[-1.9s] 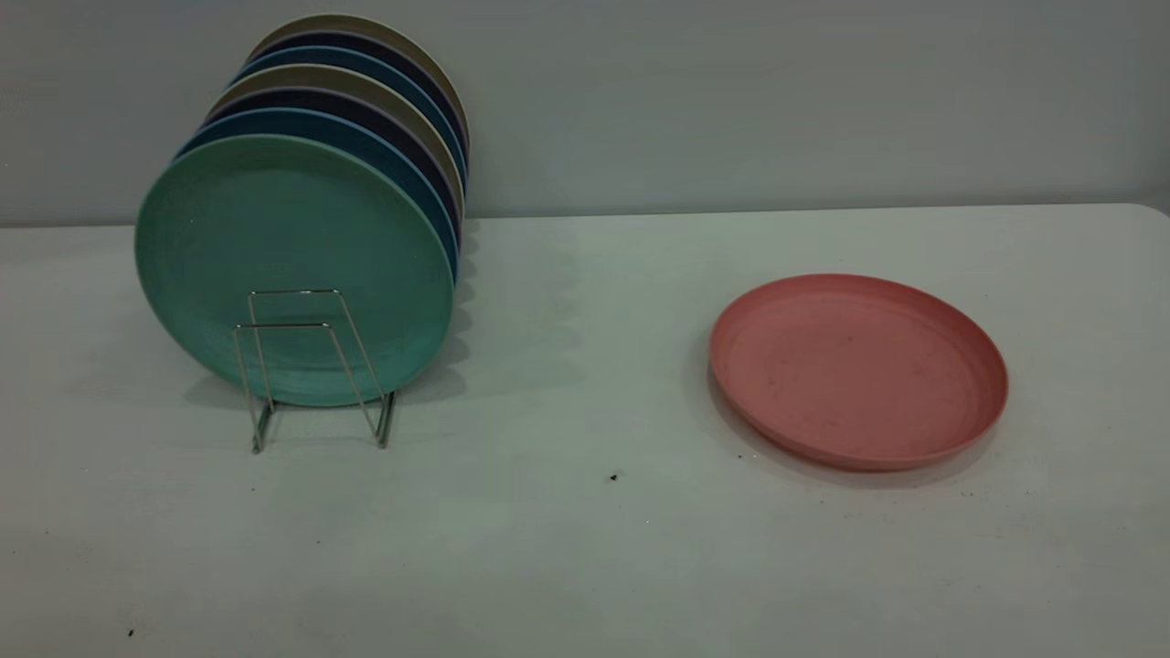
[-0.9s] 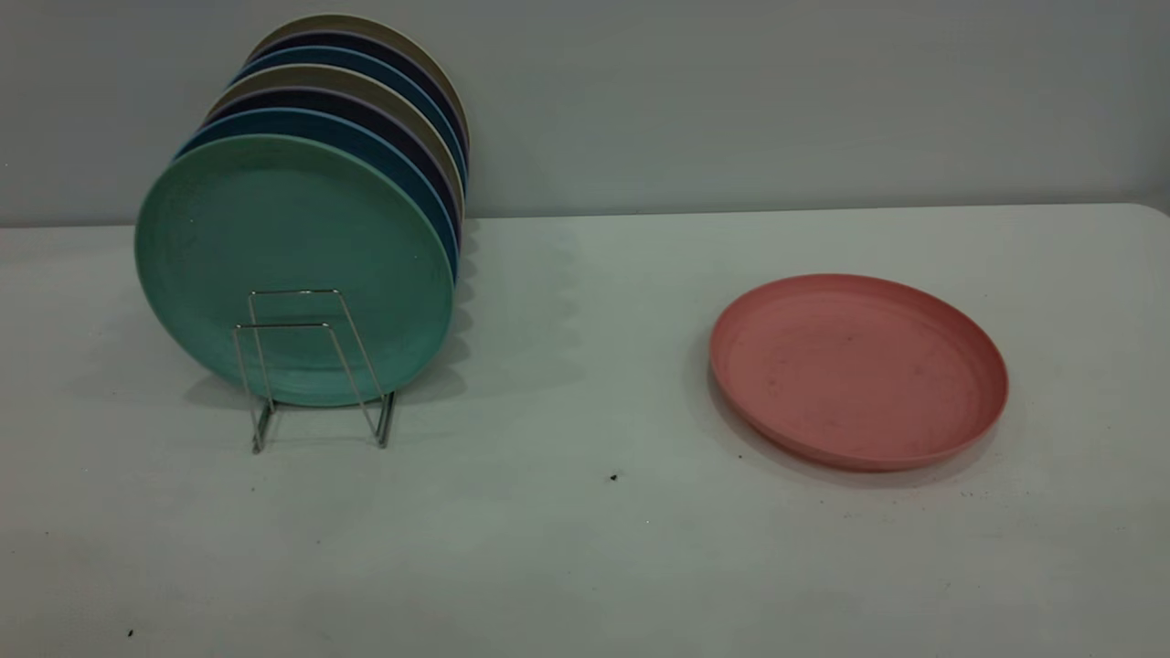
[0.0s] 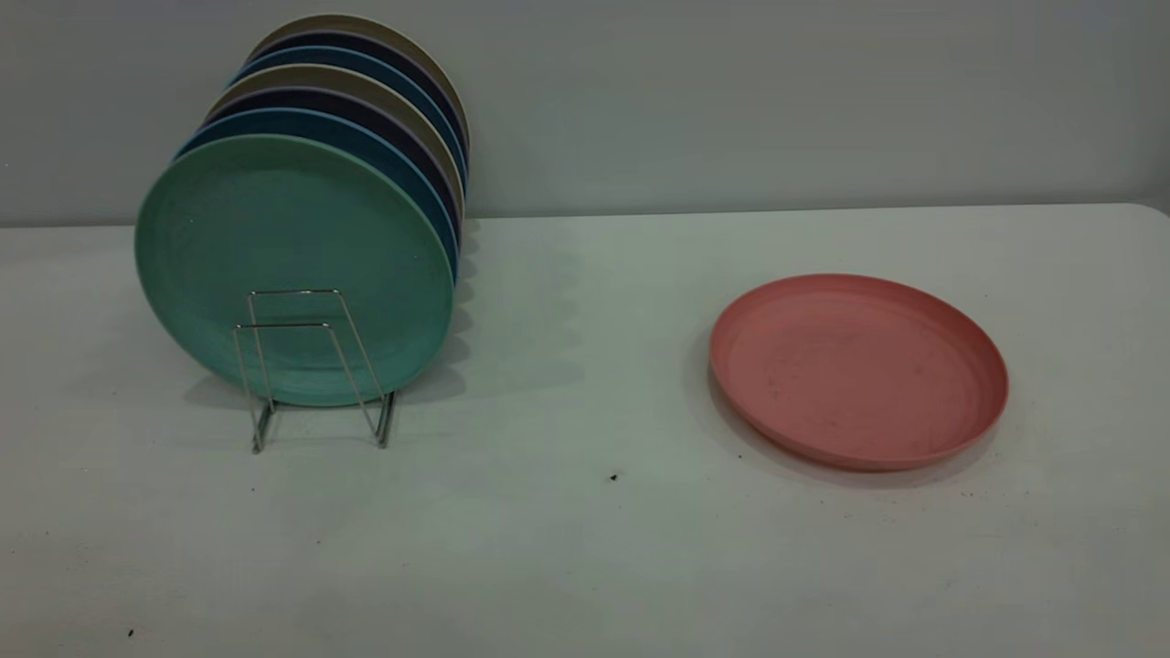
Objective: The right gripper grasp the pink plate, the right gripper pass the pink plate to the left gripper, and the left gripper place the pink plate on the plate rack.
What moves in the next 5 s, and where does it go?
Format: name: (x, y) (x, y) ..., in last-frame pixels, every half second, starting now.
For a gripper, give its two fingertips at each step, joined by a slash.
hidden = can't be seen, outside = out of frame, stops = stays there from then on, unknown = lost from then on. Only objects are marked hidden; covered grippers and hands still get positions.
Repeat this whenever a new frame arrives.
pink plate: (859, 371) (859, 371) (859, 371) (859, 371) (859, 371) (859, 371) (859, 371) (859, 371) (854, 371) (871, 375) (746, 361)
robot's left gripper: outside outside outside/(24, 191) (75, 171)/(124, 143) (79, 179)/(125, 150) (79, 179)/(125, 150) (79, 178)/(125, 150) (82, 189)/(126, 159) (82, 189)/(126, 159) (117, 227)/(160, 197) (245, 281)/(283, 246)
robot's right gripper: outside outside outside (1005, 255)/(1054, 267) (1025, 246)/(1058, 282) (1075, 297)/(1110, 330) (1041, 332)/(1076, 354) (993, 379)/(1018, 399) (961, 392)/(977, 404) (993, 381)/(994, 382) (874, 343)/(875, 344)

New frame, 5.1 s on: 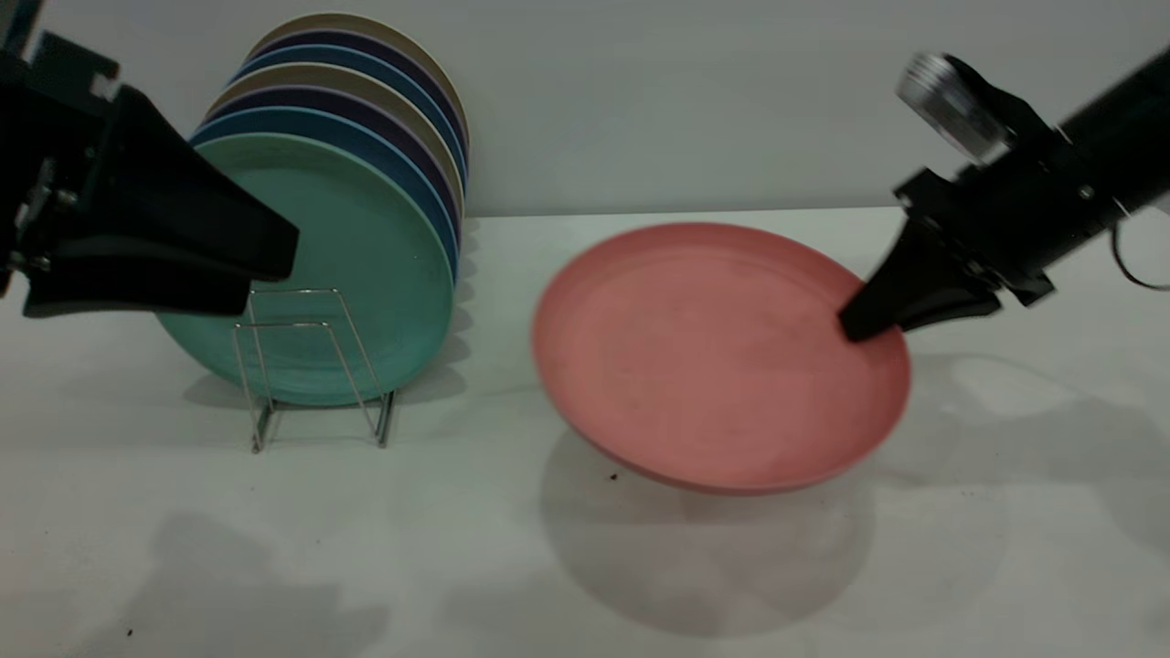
pink plate: (720, 358) (648, 355) (606, 341) (565, 345) (510, 333) (482, 325) (484, 331) (483, 345) (434, 297) (374, 234) (249, 185)
robot's left gripper: (253, 288)/(291, 253) (268, 327)/(309, 296) (325, 344)/(361, 310) (358, 334)/(389, 297) (392, 351)/(415, 312) (404, 331)/(412, 314) (405, 334)/(412, 319) (403, 345)/(410, 333) (399, 353)/(407, 341) (339, 282)/(348, 281) (220, 93)/(224, 106)
robot's right gripper: (852, 332)/(854, 333) (781, 316)/(783, 317) (750, 308)/(751, 309) (710, 313)/(711, 314) (657, 295)/(659, 296) (649, 286)/(652, 289) (648, 280)/(679, 307) (800, 255)/(833, 297) (908, 264)/(941, 303) (1010, 337)/(1058, 346) (1005, 350)/(1040, 354)

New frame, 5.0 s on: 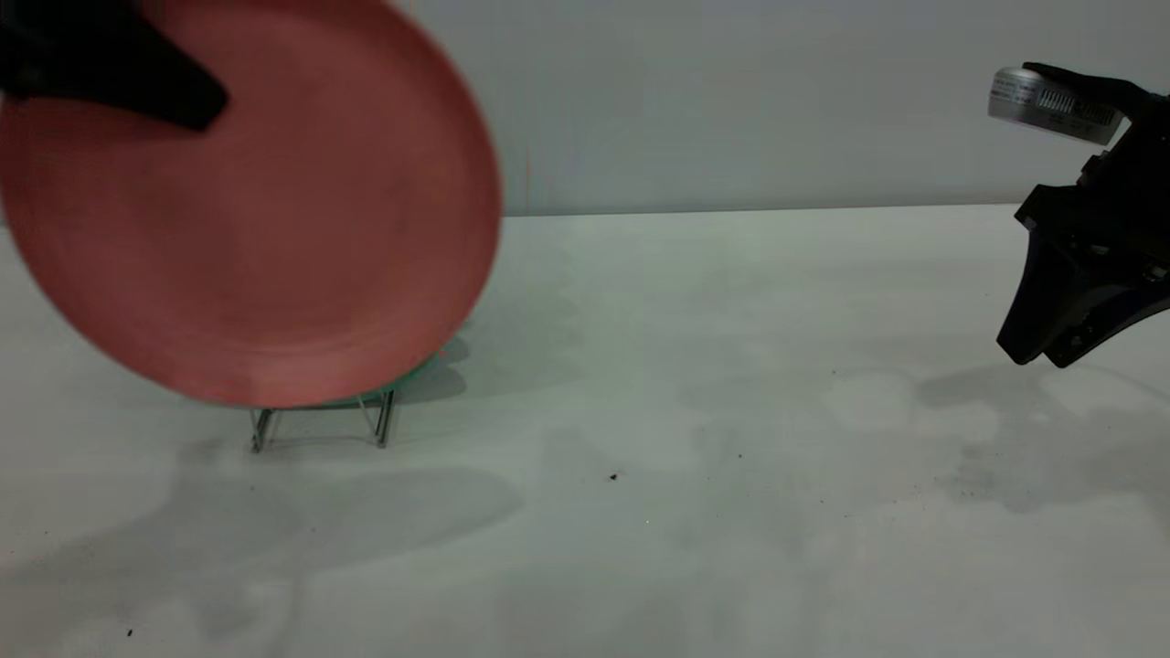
pink plate: (249, 185) (222, 151) (225, 152) (228, 157) (234, 197) (238, 255) (242, 277) (255, 293) (274, 303) stops
robot's left gripper: (220, 93)/(224, 106) (213, 48)/(211, 69) (220, 57)/(219, 78) (220, 50)/(220, 70) (234, 117)/(234, 136) (246, 184)/(245, 201) (249, 192)/(248, 209) (253, 208)/(253, 226) (254, 190)/(252, 241) (247, 151)/(245, 205) (212, 32)/(213, 94)
robot's right gripper: (1005, 350)/(1040, 354) (1007, 351)/(1038, 355) (1002, 353)/(1033, 356) (1002, 354)/(1033, 358) (1002, 355)/(1033, 359) (1002, 355)/(1033, 359) (1002, 355)/(1033, 359) (1002, 355)/(1033, 359) (1002, 355)/(1033, 359) (1002, 355)/(1033, 359) (987, 347)/(1016, 351)

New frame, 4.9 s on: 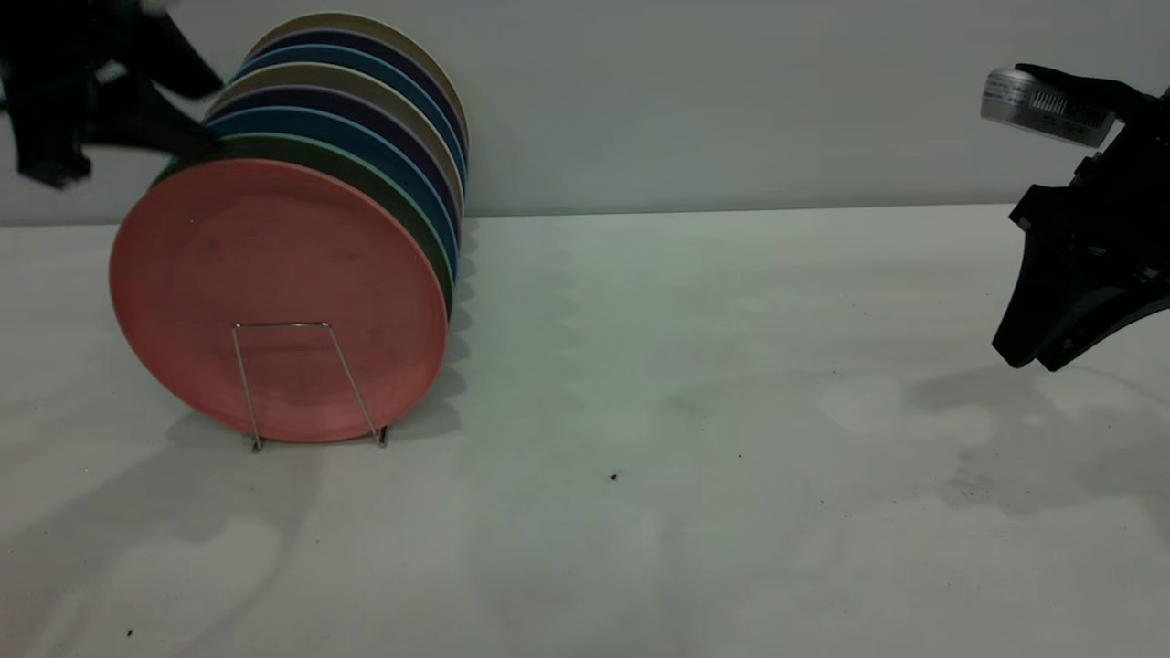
robot's left gripper: (228, 85)/(226, 143) outside outside/(53, 100) outside outside outside outside outside outside stops
robot's right gripper: (1000, 354)/(1030, 357) (924, 314)/(946, 325) (1122, 327)/(1164, 328) outside outside outside outside outside outside outside outside

